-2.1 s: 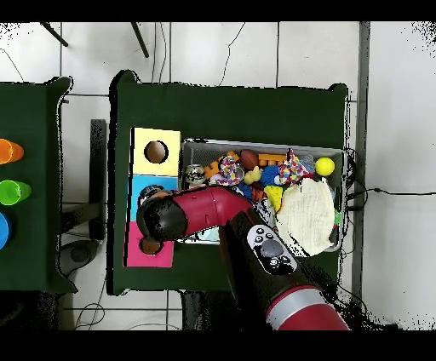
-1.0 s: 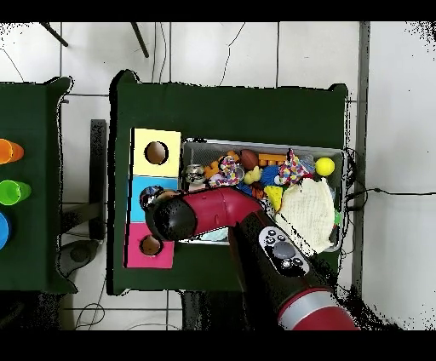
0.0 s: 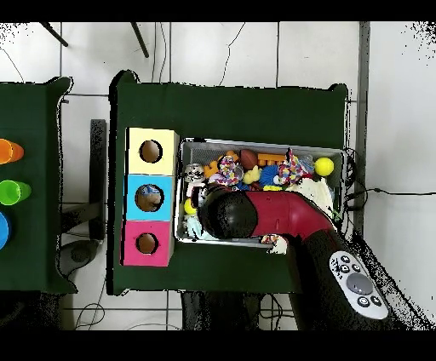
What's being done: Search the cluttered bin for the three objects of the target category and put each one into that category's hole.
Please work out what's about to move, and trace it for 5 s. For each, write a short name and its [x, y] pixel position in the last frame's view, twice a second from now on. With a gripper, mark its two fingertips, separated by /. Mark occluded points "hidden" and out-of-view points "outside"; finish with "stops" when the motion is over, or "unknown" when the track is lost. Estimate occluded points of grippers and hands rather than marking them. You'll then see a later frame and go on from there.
gripper: [205, 190]/[219, 190] [207, 187]/[222, 187] [221, 182]/[235, 181] [235, 182]/[249, 182] [243, 184]/[258, 185] [249, 184]/[263, 186] [257, 184]/[272, 185] [265, 182]/[279, 184] [278, 191]/[291, 193] [292, 197]/[306, 200] [295, 201]/[308, 204]

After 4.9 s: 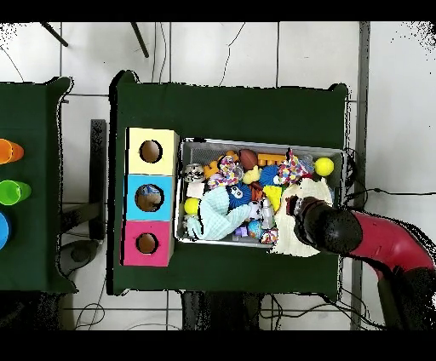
cream knitted cloth: [305, 217] [305, 217] [305, 217] [305, 215] [305, 214] [305, 214] [299, 211] [284, 205] [268, 200] [255, 196] [244, 192]
light blue cloth: [218, 215] [218, 215] [218, 215] [218, 215] [218, 215] [218, 215] [217, 215] [213, 215] [211, 215] [208, 215] [206, 215]
gripper: [296, 200]/[309, 203] [289, 209]/[302, 211] [282, 216]/[294, 217] [276, 221]/[288, 221] [274, 219]/[283, 220] [279, 220]/[279, 220] [278, 214]/[278, 214] [247, 199]/[247, 199] [231, 191]/[231, 191] [226, 188]/[226, 188] [210, 184]/[210, 184]

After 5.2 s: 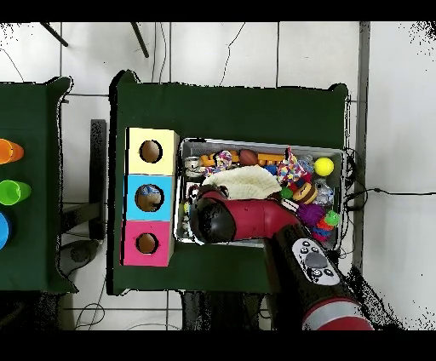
gripper: [203, 185]/[213, 184] [199, 187]/[212, 187] [209, 189]/[223, 189] [250, 198]/[264, 200] [270, 199]/[284, 201] [275, 192]/[289, 194] [288, 189]/[302, 191] [304, 184]/[317, 186] [314, 176]/[327, 179] [316, 179]/[328, 182] [316, 182]/[329, 185]

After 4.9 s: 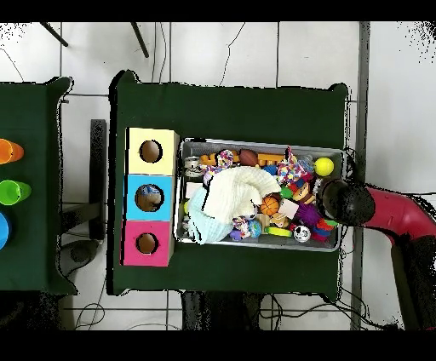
gripper: [316, 182]/[329, 185] [319, 190]/[331, 193] [323, 193]/[335, 196] [323, 195]/[336, 198] [323, 195]/[336, 198] [323, 195]/[336, 197] [323, 194]/[335, 197] [323, 194]/[335, 197] [334, 195]/[334, 195] [335, 188]/[335, 188] [335, 188]/[335, 188]

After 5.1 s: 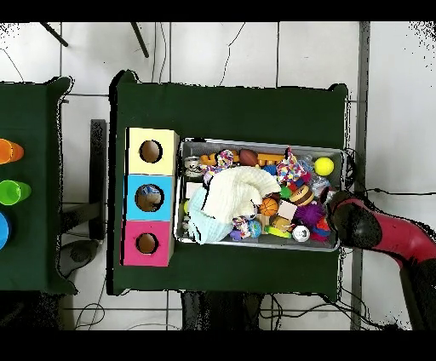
crushed silver can: [301, 234] [299, 233] [291, 232] stops
gripper: [335, 188]/[335, 188] [325, 203]/[325, 203] [308, 212]/[309, 212] [302, 210]/[313, 213] [302, 208]/[314, 211] [305, 207]/[317, 210] [307, 205]/[320, 208] [314, 200]/[326, 203] [325, 190]/[337, 193] [320, 186]/[332, 190] [317, 187]/[328, 190]

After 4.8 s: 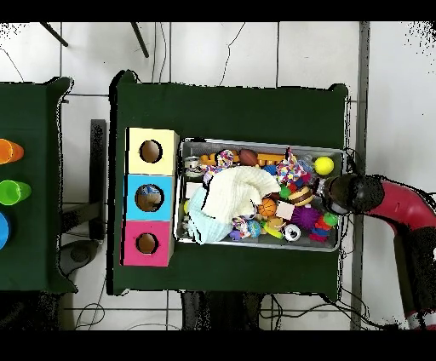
gripper: [317, 187]/[328, 191] [317, 187]/[328, 190] [317, 185]/[324, 187] [318, 182]/[318, 182] [318, 182]/[319, 182] [312, 180]/[324, 183] [312, 180]/[324, 183] [312, 181]/[324, 183] [312, 181]/[323, 183] [312, 181]/[323, 183] [308, 181]/[320, 183]

